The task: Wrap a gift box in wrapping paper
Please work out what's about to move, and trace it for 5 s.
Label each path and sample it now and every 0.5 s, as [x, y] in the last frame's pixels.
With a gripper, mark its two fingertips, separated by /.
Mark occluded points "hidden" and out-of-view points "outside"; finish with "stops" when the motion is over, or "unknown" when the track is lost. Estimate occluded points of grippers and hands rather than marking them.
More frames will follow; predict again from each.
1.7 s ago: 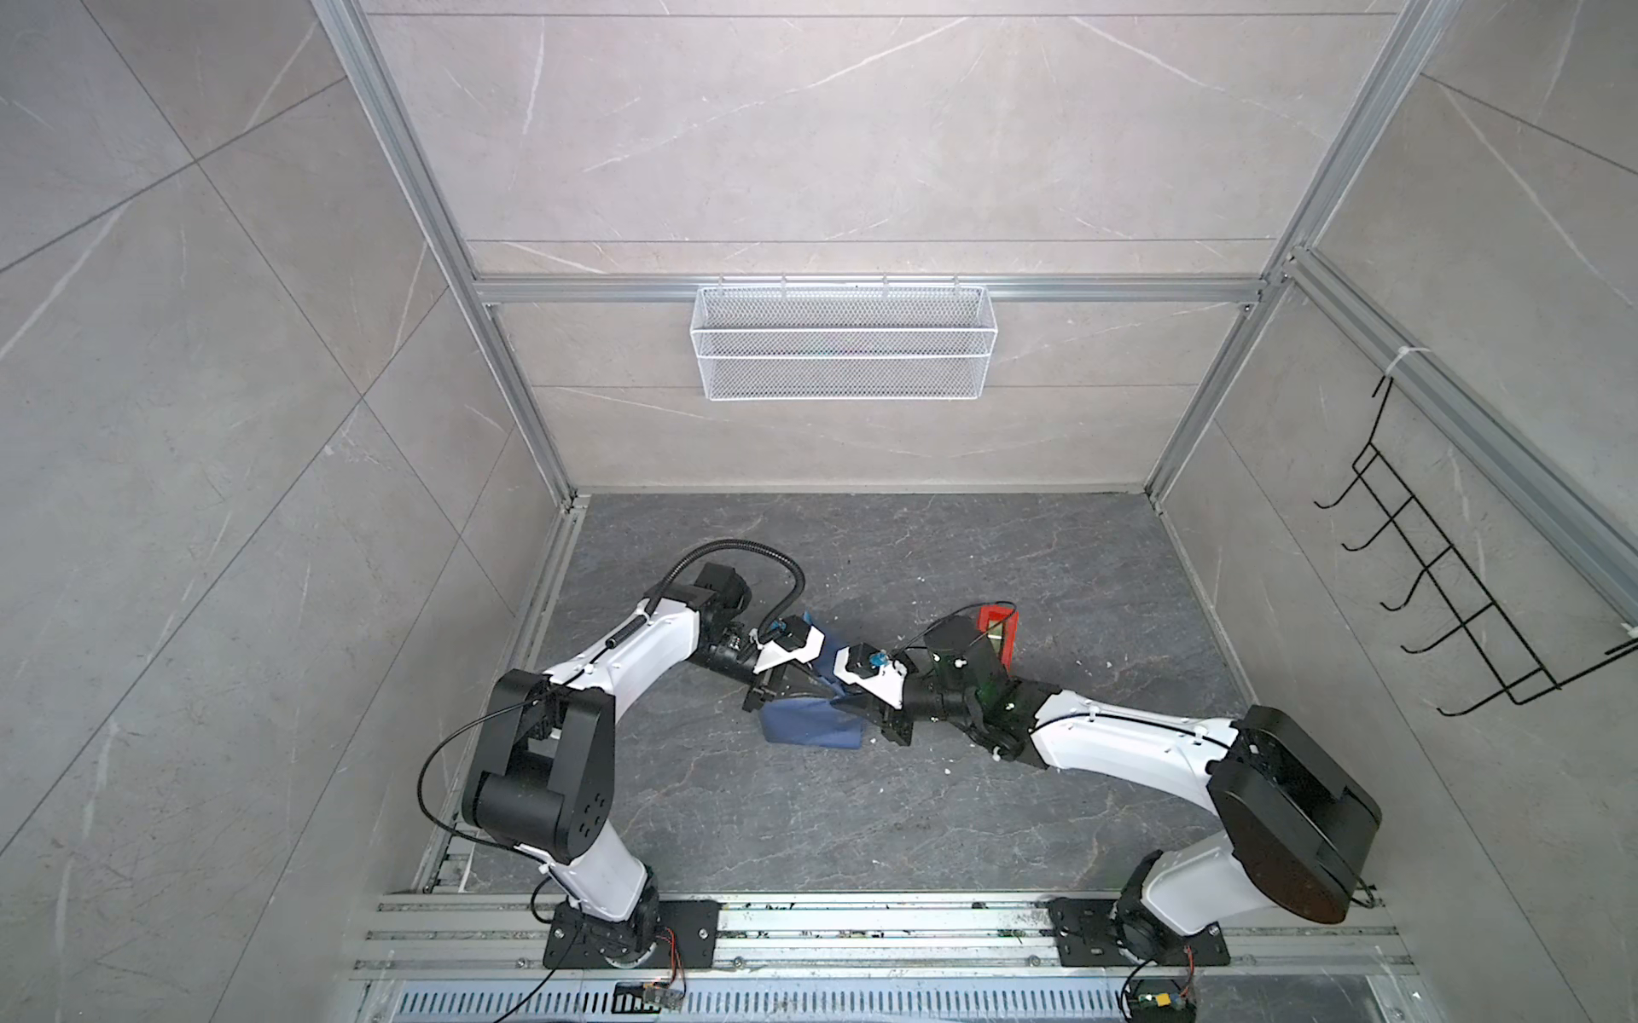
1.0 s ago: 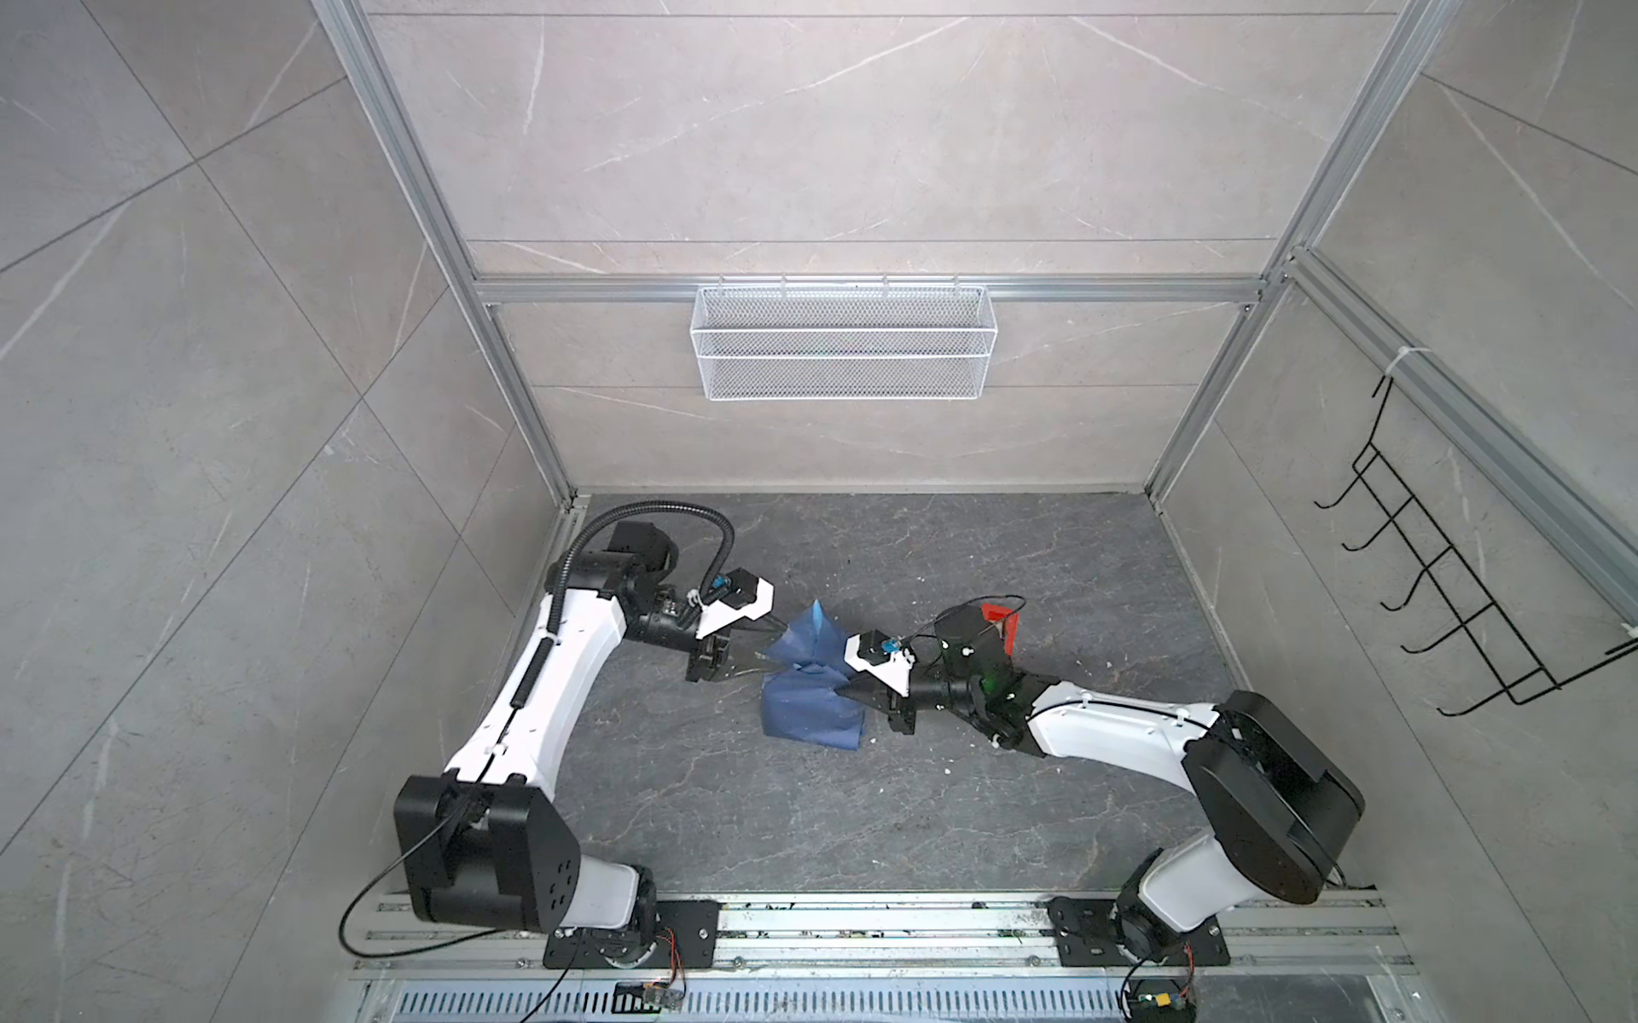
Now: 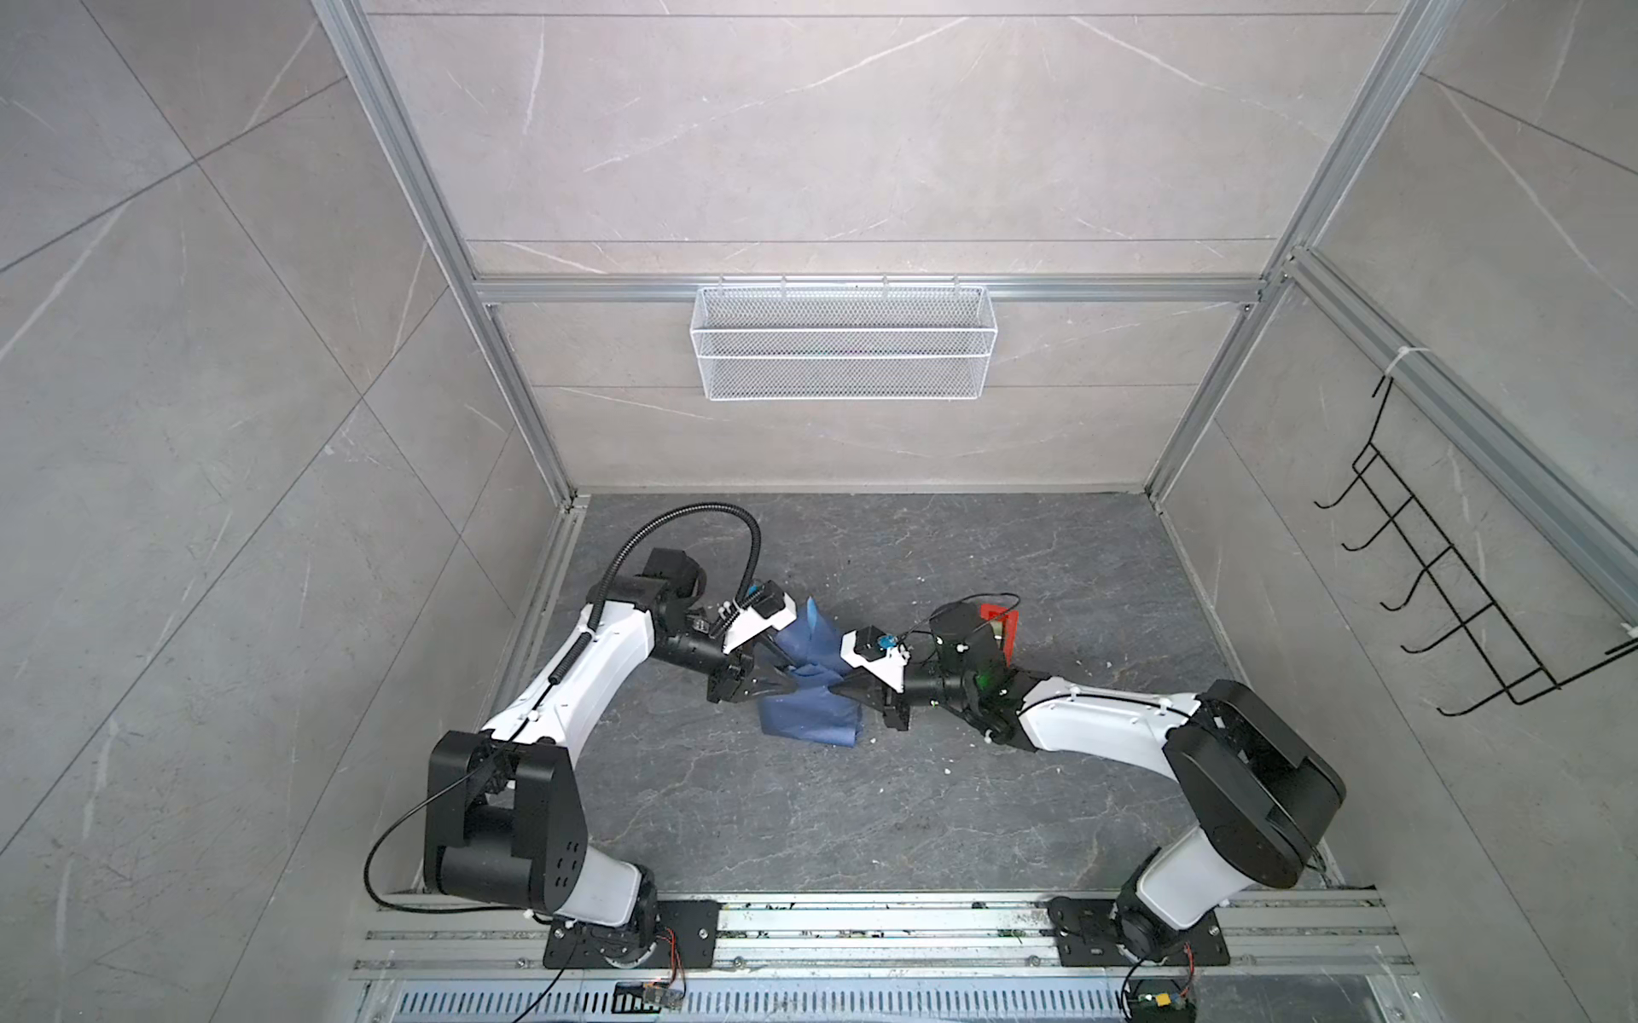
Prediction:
robot's left gripper: [791, 664]/[792, 686] [774, 668]/[778, 693] [789, 666]/[790, 668] [791, 663]/[791, 664] [791, 664]/[791, 664] [791, 662]/[791, 663] [790, 663]/[791, 663] [789, 663]/[790, 664] [788, 664]/[789, 665] [789, 663]/[789, 664] [784, 639]/[787, 645]
robot's right gripper: [830, 689]/[831, 684] [830, 689]/[830, 684] [830, 691]/[831, 682] [831, 688]/[835, 673] [841, 653]/[847, 637] [843, 675]/[849, 662] [838, 669]/[848, 653] [839, 669]/[852, 651] [823, 678]/[832, 664] [828, 658]/[829, 657] [826, 656]/[827, 655]

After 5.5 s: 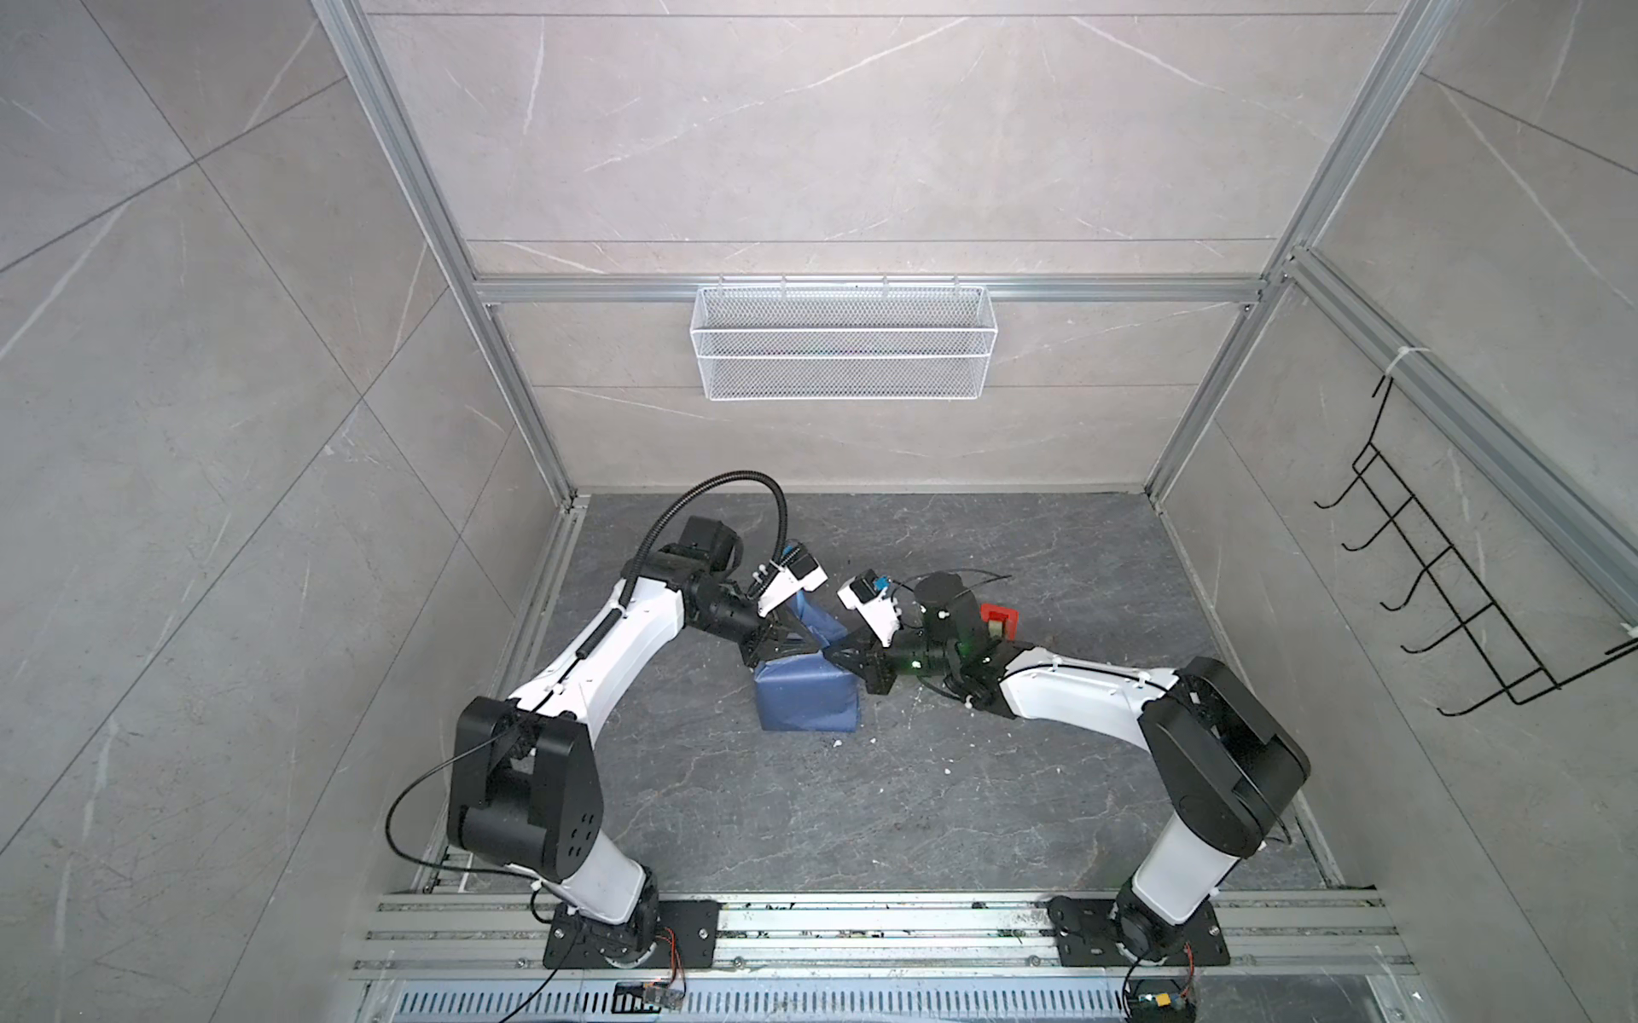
robot's left gripper: [815, 643]/[816, 644] [808, 649]/[809, 650] [808, 648]/[809, 649] [807, 646]/[808, 649] [772, 621]/[786, 641] [805, 633]/[808, 656] [826, 651]/[825, 667] stops
robot's right gripper: [825, 653]/[826, 652] [829, 658]/[832, 654] [842, 648]/[845, 643] [842, 661]/[848, 654] [835, 655]/[843, 645] [826, 662]/[831, 652] [826, 673]/[831, 661] [834, 685]/[838, 675] [832, 678]/[833, 675] [832, 678]/[834, 674] [860, 666]/[864, 658]

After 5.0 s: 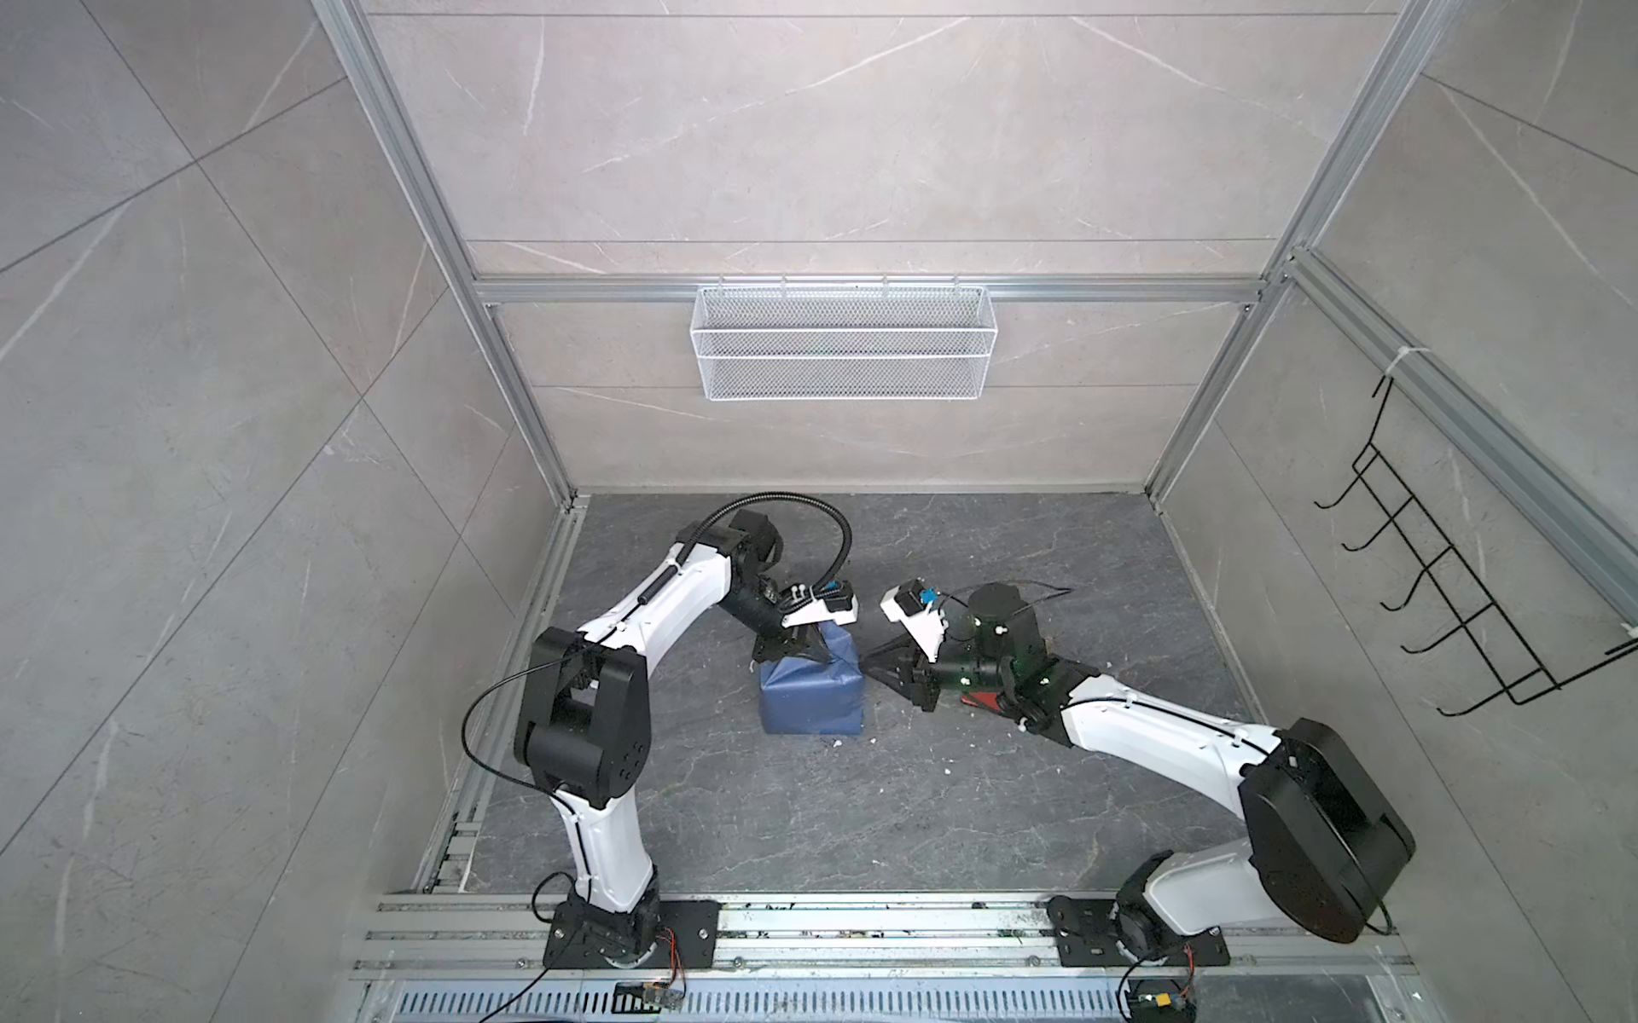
robot's left gripper: [827, 657]/[827, 658] [827, 658]/[827, 659] [827, 657]/[827, 658] [823, 626]/[823, 649] [796, 659]/[796, 660] [798, 659]/[799, 660] [794, 649]/[796, 652] [770, 580]/[776, 581] [807, 622]/[812, 624] [808, 644]/[813, 648] [810, 657]/[815, 663]
robot's right gripper: [860, 666]/[864, 658] [843, 657]/[844, 656] [831, 661]/[831, 660] [831, 663]/[832, 663] [831, 663]/[832, 662] [829, 662]/[830, 661] [811, 655]/[812, 654] [814, 657]/[814, 656] [815, 658]/[815, 658] [814, 665]/[815, 664] [825, 673]/[826, 672]

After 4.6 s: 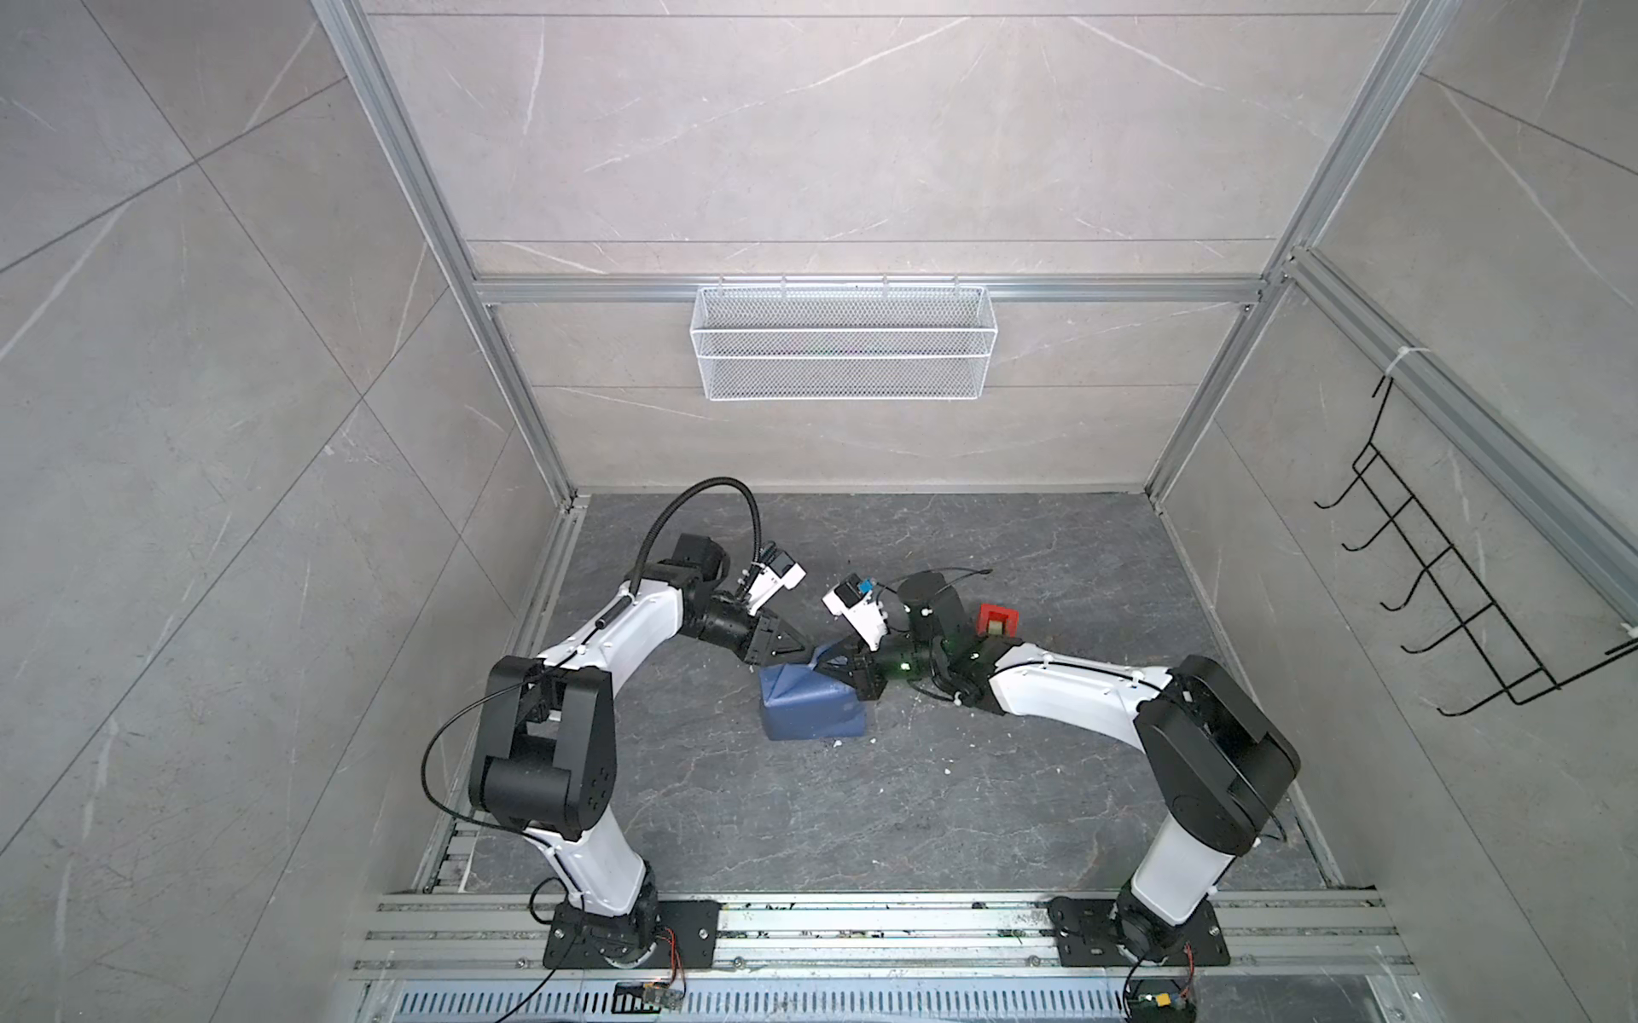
robot's left gripper: [809, 649]/[814, 653] [811, 659]/[816, 665] [819, 668]/[824, 678] [812, 668]/[818, 678] [807, 684]/[808, 686] stops
robot's right gripper: [814, 666]/[815, 665] [832, 668]/[832, 667] [827, 661]/[827, 660] [829, 672]/[830, 672] [830, 679]/[831, 679] [826, 700]/[826, 699] [944, 636]/[1008, 625] [1007, 659]/[1036, 670] [994, 649]/[1005, 659] [985, 654]/[993, 663] [984, 652]/[985, 653]

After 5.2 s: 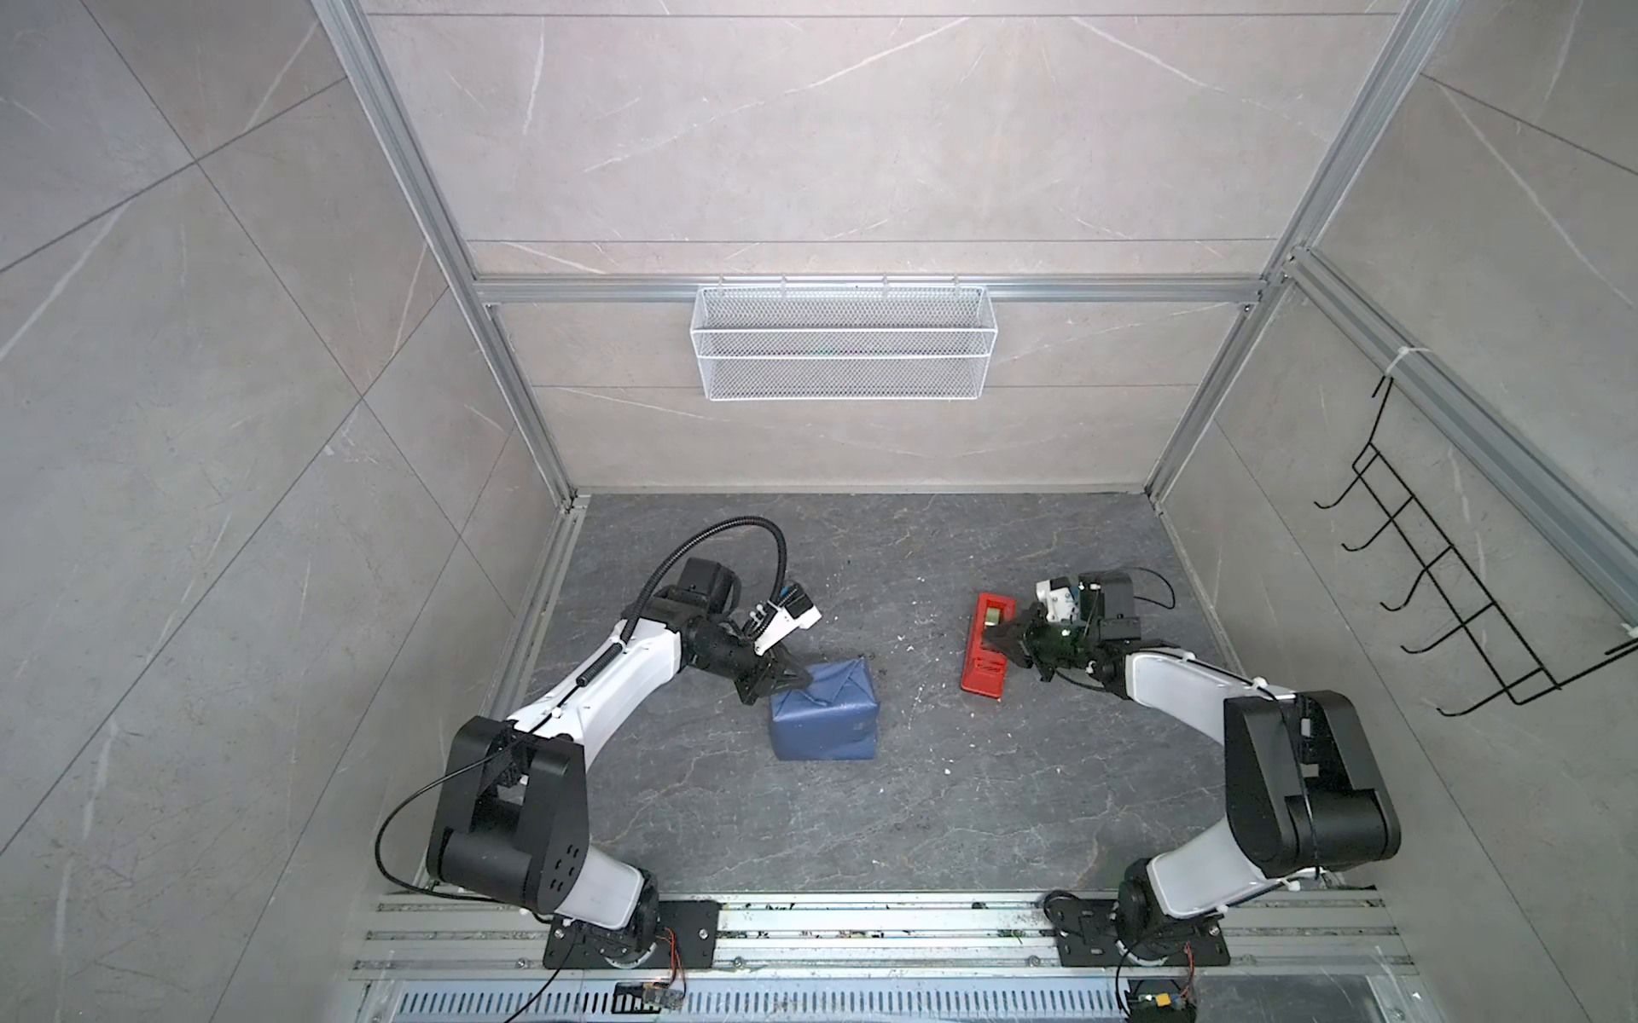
robot's right gripper: [983, 633]/[984, 634] [991, 593]/[991, 594] [997, 622]/[997, 623] [983, 680]/[983, 682] [983, 672]/[984, 673] [991, 610]/[992, 611] [994, 636]/[994, 637] [996, 643]/[996, 644] [993, 722]/[994, 723] stops

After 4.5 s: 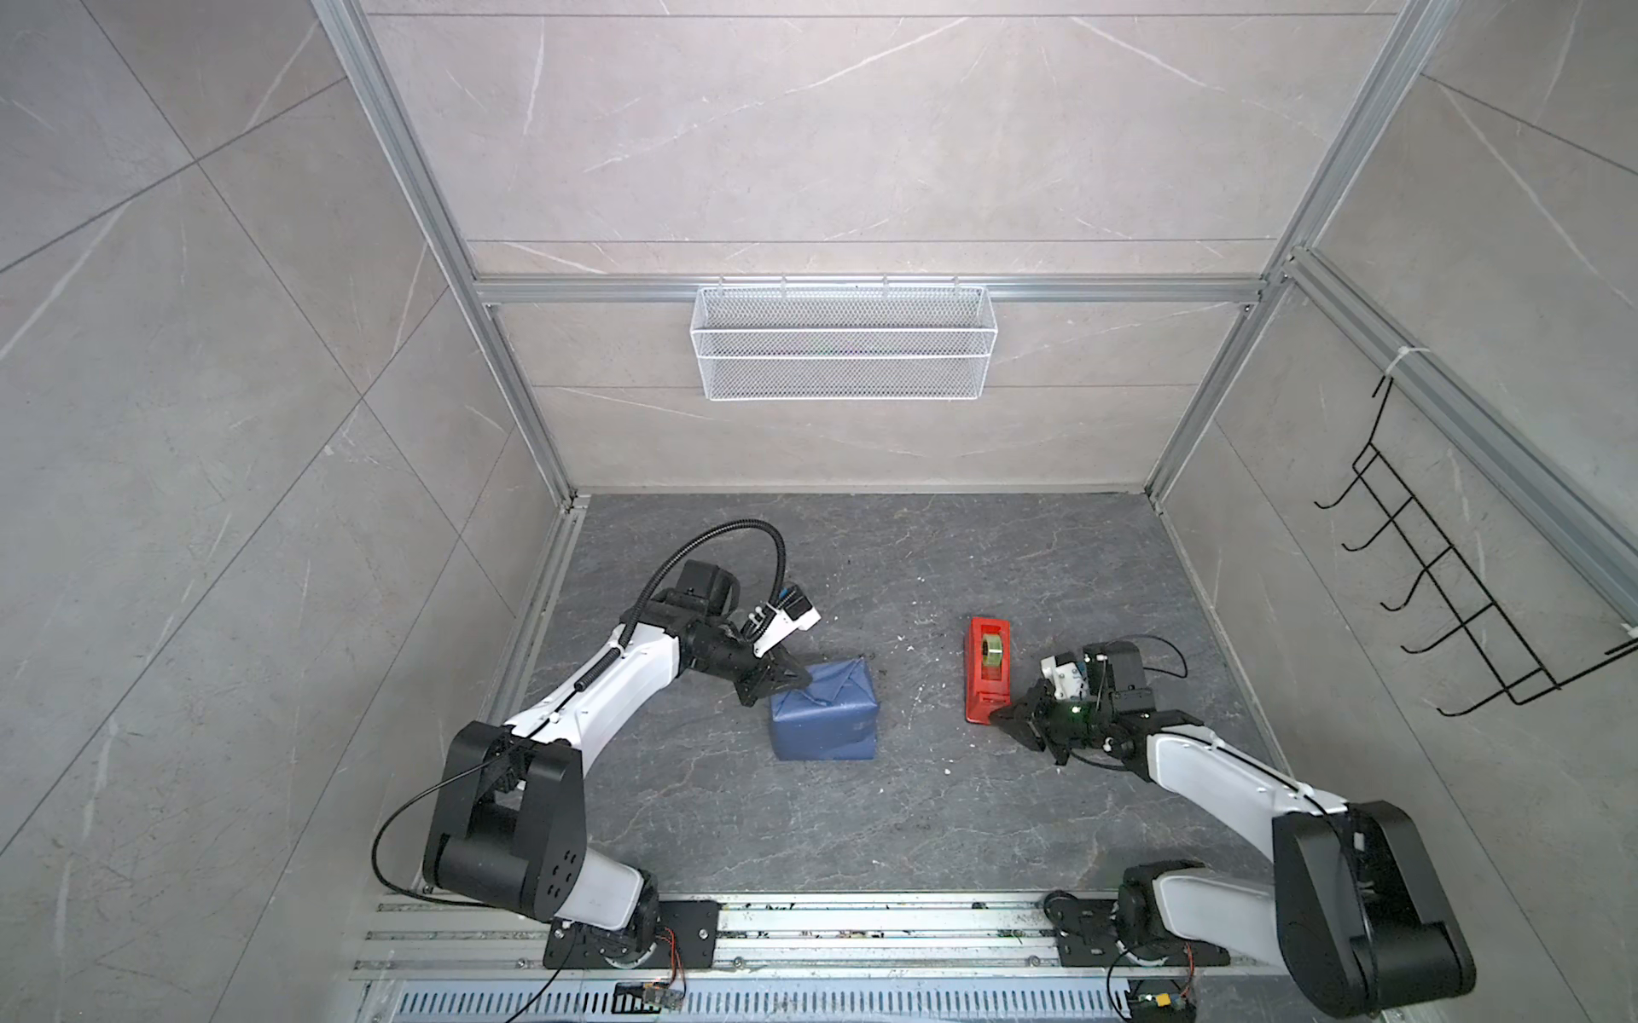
robot's right gripper: [990, 717]/[991, 718] [993, 727]/[993, 728] [974, 729]/[975, 730] [989, 742]/[990, 743] [998, 725]/[999, 726] [999, 704]/[1000, 705] [1006, 757]/[1007, 758] [1016, 763]/[1017, 764] [1019, 741]/[1021, 742] [876, 671]/[876, 671] [815, 695]/[816, 696]

